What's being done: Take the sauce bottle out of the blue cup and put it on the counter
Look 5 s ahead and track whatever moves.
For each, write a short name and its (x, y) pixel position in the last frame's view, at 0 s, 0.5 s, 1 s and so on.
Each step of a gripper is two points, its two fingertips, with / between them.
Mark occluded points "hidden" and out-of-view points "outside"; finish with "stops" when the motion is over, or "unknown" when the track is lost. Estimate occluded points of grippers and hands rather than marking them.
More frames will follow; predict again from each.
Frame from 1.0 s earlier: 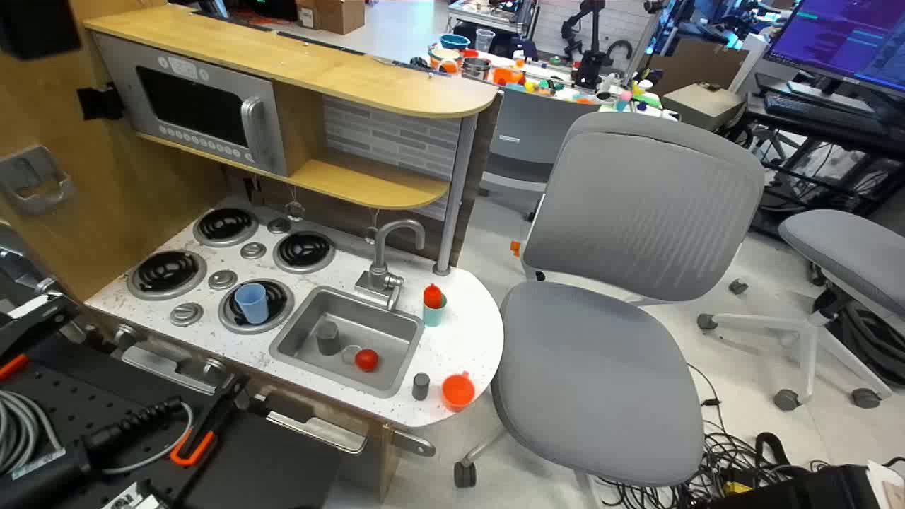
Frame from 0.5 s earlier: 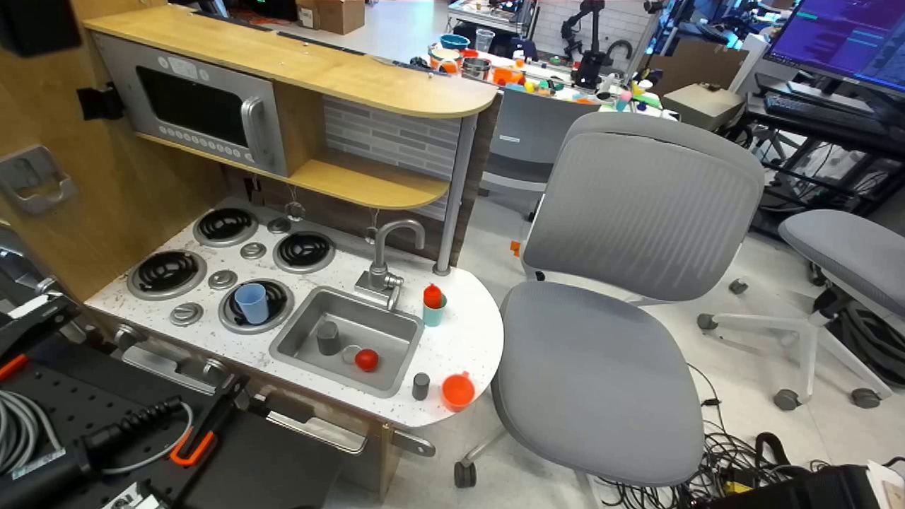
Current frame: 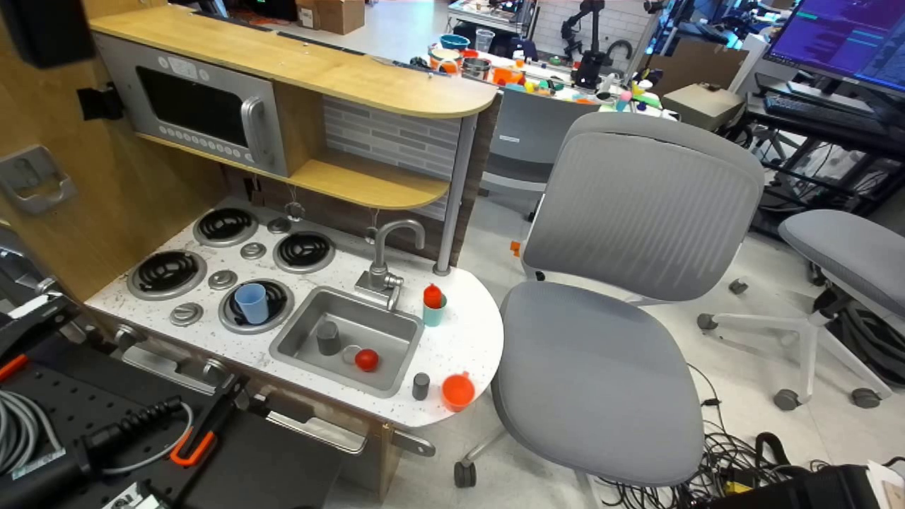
gripper: (65, 61)/outside (294, 155)/(203, 92) (393, 231)/(338, 191) (426, 273)/(378, 239) (468, 296)/(415, 275) (477, 309)/(426, 297) (464, 295)/(418, 285) (456, 296)/(412, 286) (455, 300)/(412, 290) (454, 300)/(411, 289) (441, 296)/(412, 288)

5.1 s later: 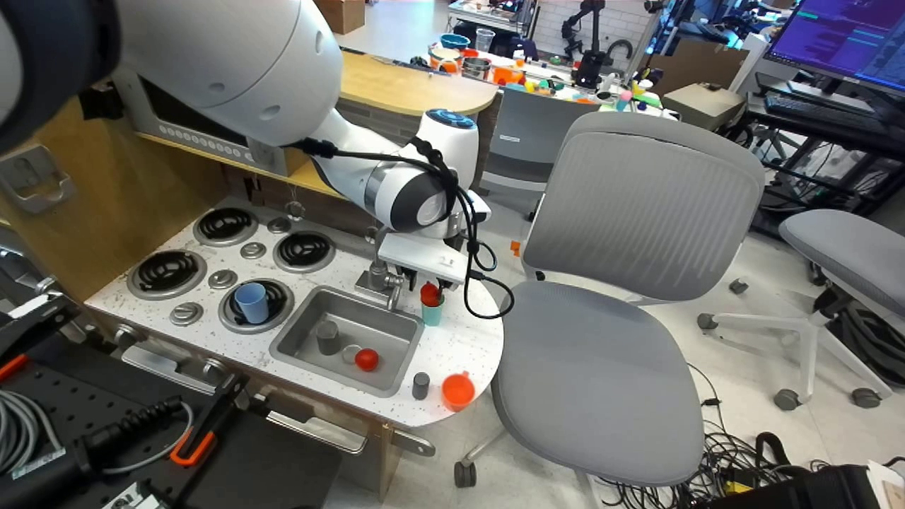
red sauce bottle: (430, 303) (444, 299) (458, 290) (471, 282) (492, 303) (477, 321) (470, 332) (472, 342) (471, 335) (469, 328) (468, 327)
teal blue cup: (431, 310) (446, 310) (448, 313) stops
gripper: (440, 296)/(414, 288) (452, 289)/(435, 284) (457, 289)/(440, 281) (476, 272)/(458, 260) (507, 298)/(490, 283) (484, 322)/(473, 305) (478, 329)/(471, 312) (487, 339)/(481, 322) (481, 330)/(474, 313) (482, 314)/(468, 284) (510, 295)/(483, 247)

